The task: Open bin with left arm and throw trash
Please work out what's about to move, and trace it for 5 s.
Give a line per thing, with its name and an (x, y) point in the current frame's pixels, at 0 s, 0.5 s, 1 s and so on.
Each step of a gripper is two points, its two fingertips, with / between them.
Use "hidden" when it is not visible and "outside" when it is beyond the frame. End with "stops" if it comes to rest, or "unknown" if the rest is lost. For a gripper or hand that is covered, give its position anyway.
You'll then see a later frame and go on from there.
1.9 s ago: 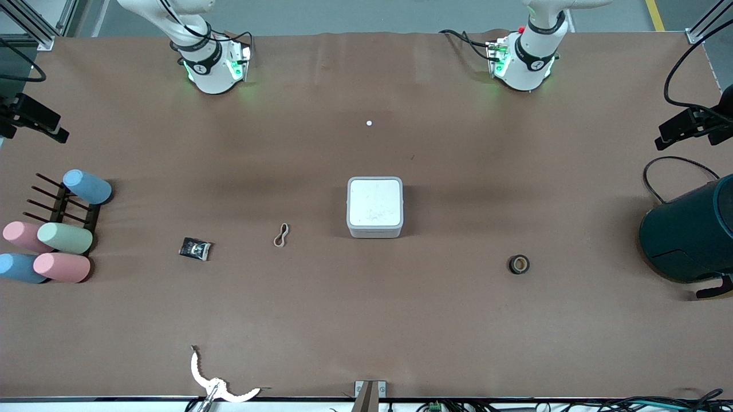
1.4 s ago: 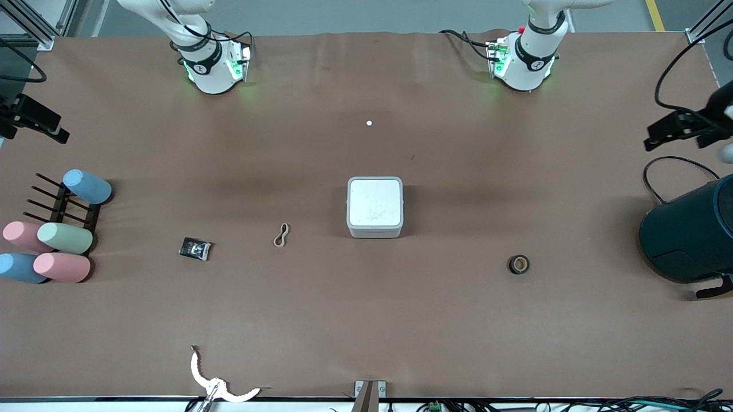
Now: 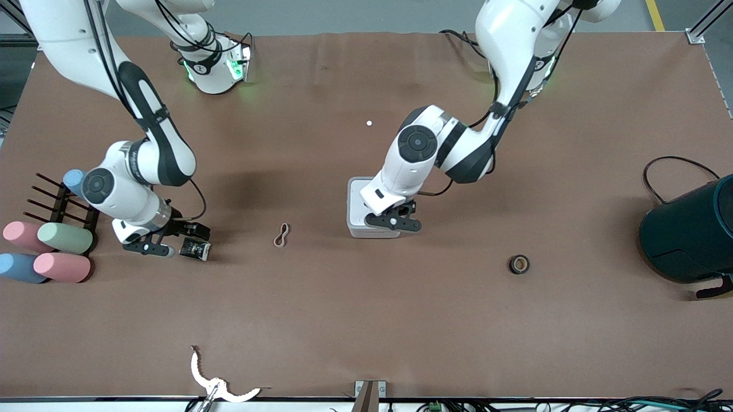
small black packet: (195, 248) (195, 248) (195, 249) (196, 250) (254, 236) (334, 212) (363, 205) (367, 206) (371, 207) stops
robot's left gripper: (383, 216)/(384, 216) (385, 217)/(385, 217) (457, 237)/(461, 238) (503, 259)/(529, 265) (504, 257)/(535, 265) (508, 256)/(538, 264) (507, 257)/(535, 264) (510, 260)/(536, 267) (513, 263)/(529, 268) (481, 244)/(497, 249) (408, 202)/(425, 202)
robot's right gripper: (178, 234)/(206, 238) (181, 240)/(208, 245) (184, 248)/(208, 253) (190, 251)/(205, 254) (238, 238)/(256, 245) (332, 211)/(351, 213) (355, 207)/(370, 208) (354, 206)/(376, 207) (353, 203)/(385, 204) (288, 219)/(319, 230) (271, 223)/(298, 235)

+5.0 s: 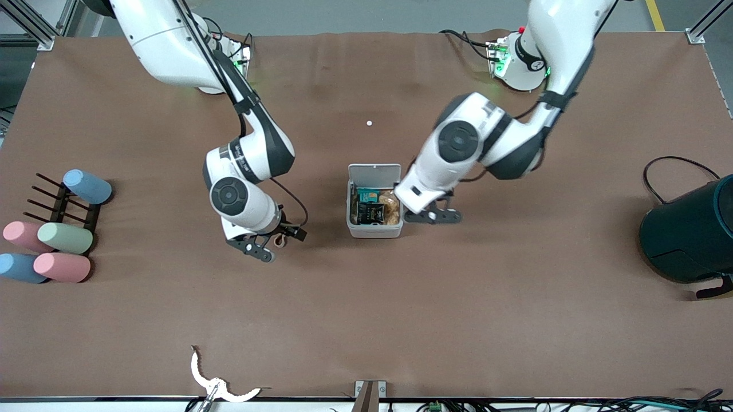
twisted pale rubber band: (282, 235) (282, 235) (282, 235) (281, 240) (286, 241) (332, 222) (360, 211) (369, 211) (378, 210) stops
robot's left gripper: (407, 201)/(424, 201) (396, 199)/(411, 198) (387, 202)/(402, 201) (380, 205)/(406, 203) (427, 227)/(464, 221) (531, 216)/(573, 216) (582, 166)/(631, 165) (631, 147)/(681, 146) (643, 154)/(695, 154) stops
robot's right gripper: (271, 223)/(298, 235) (271, 225)/(297, 238) (273, 230)/(296, 240) (280, 238)/(284, 240) (285, 241)/(286, 242) (339, 212)/(341, 212) (370, 202)/(372, 203) (382, 203)/(384, 203) (377, 204)/(385, 207) (371, 201)/(394, 208) (338, 196)/(361, 206)

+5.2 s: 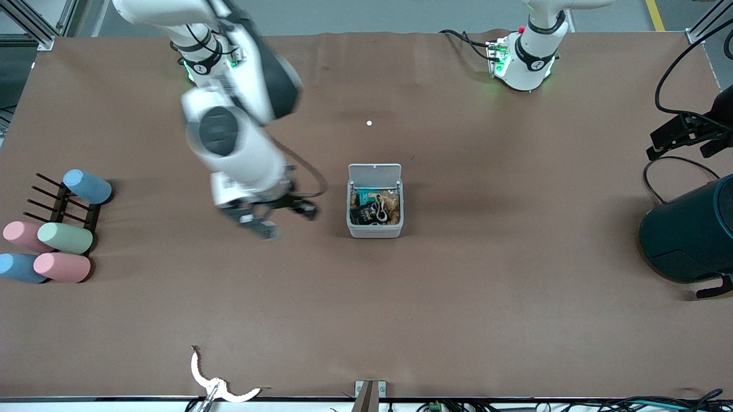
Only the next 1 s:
robot's right gripper: (286, 203)/(309, 215) (111, 170)/(143, 178) (44, 128)/(90, 128)

